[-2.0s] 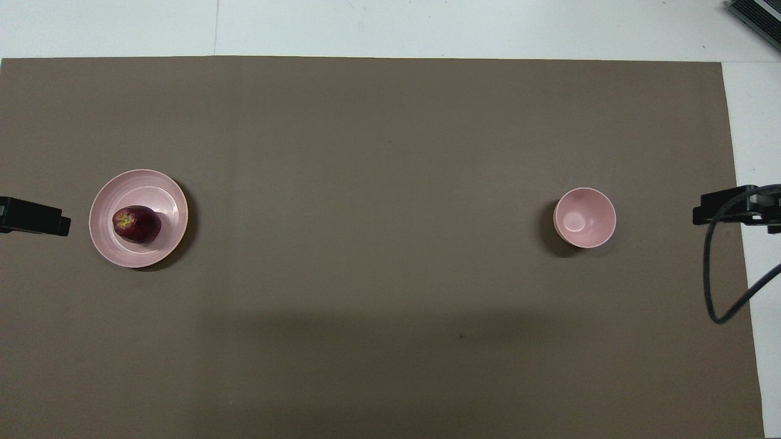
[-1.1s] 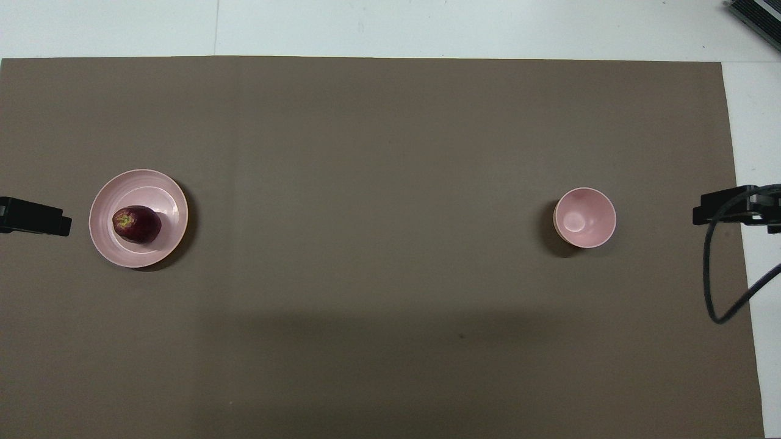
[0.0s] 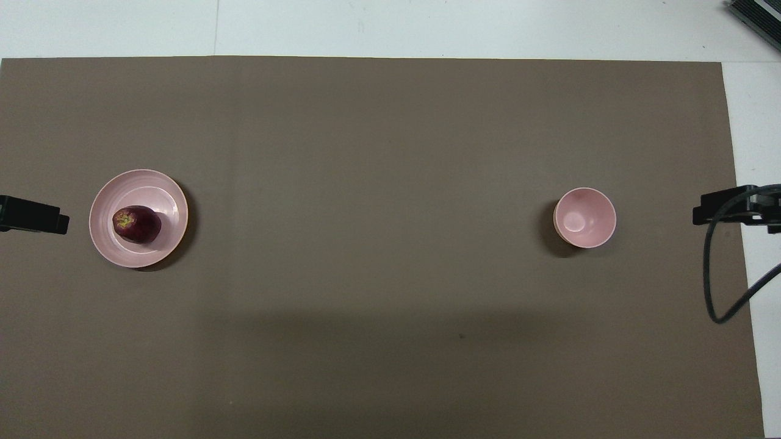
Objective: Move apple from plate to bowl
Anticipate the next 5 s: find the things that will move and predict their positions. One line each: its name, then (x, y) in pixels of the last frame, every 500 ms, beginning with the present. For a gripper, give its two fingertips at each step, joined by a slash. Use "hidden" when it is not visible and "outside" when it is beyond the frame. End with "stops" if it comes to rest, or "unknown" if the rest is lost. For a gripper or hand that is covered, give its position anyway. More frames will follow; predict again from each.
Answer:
dark red apple: (137, 223) (137, 223) (137, 223) (137, 223) (136, 224) (131, 222) (114, 207) (146, 195) (257, 192) (370, 200) (423, 174)
robot's left gripper: (58, 224)/outside (89, 207)/(21, 203) (120, 197)/(65, 197) (139, 196)/(90, 198) (145, 215)/(100, 214) (143, 217)/(112, 216) (127, 202)/(95, 201) (148, 183)/(118, 183) (264, 177)/(239, 183) (377, 186)/(349, 193) (425, 147)/(397, 159)
robot's right gripper: (769, 225)/(699, 216) (769, 225)/(699, 216) (769, 225)/(699, 216) (769, 225)/(699, 216) (770, 235)/(701, 226) (725, 266)/(664, 229) (638, 286)/(599, 227) (572, 268)/(553, 198) (512, 218)/(512, 151) (478, 183)/(483, 125) (517, 189)/(514, 129)

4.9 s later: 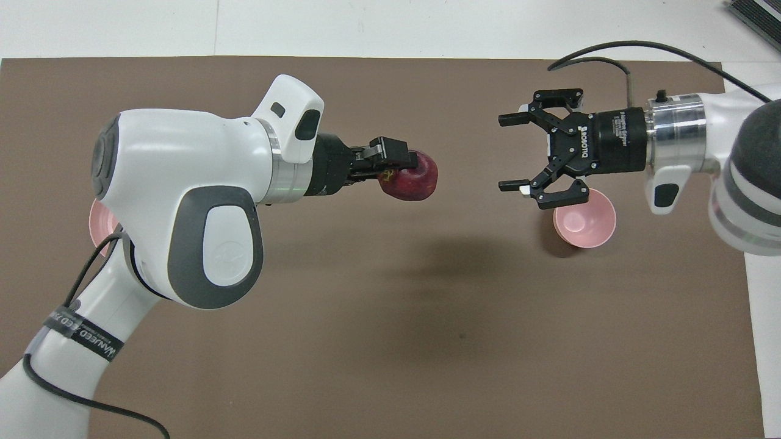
dark red apple: (409, 176) (460, 170) (490, 183) (507, 181) (511, 179) (512, 179) (530, 190) (568, 202) (599, 207) (598, 207) (590, 214)
robot's left gripper: (412, 159)/(384, 170) (463, 146)/(433, 159) (496, 164)/(463, 176) (513, 163)/(479, 176) (517, 161)/(483, 174) (519, 159)/(480, 174) (521, 153)/(466, 172) (418, 161)/(368, 172) (312, 171)/(259, 174) (261, 190)/(203, 188) (202, 201)/(138, 196)
robot's right gripper: (497, 182)/(498, 123) (517, 201)/(511, 140) (516, 206)/(510, 145) (511, 211)/(505, 150) (506, 207)/(502, 158) (506, 206)/(502, 158) (523, 211)/(517, 164) (581, 227)/(562, 195) (614, 202)/(581, 186) (612, 203)/(579, 191) (605, 210)/(572, 198)

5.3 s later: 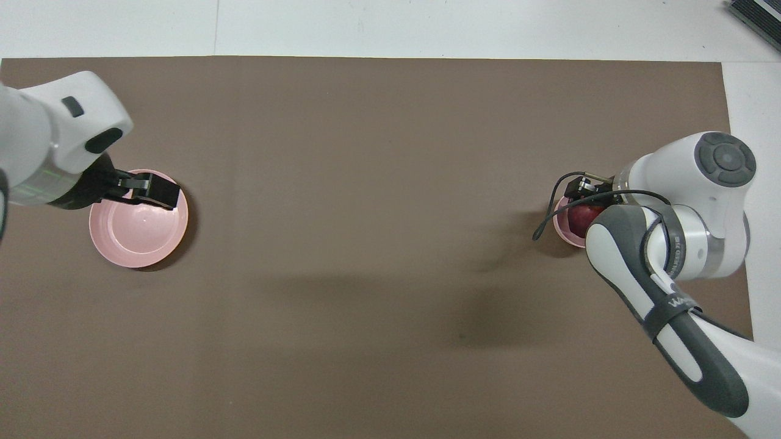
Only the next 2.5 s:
robot's left gripper: (168, 201)/(100, 195) (64, 221)/outside (60, 230)/outside (62, 229)/outside (46, 229)/outside (39, 229)/outside
robot's right gripper: (606, 214)/(572, 200) (614, 197)/(571, 180) (665, 188)/(610, 172) (721, 227)/(655, 219) (744, 225)/(676, 215) (752, 232)/(681, 222)

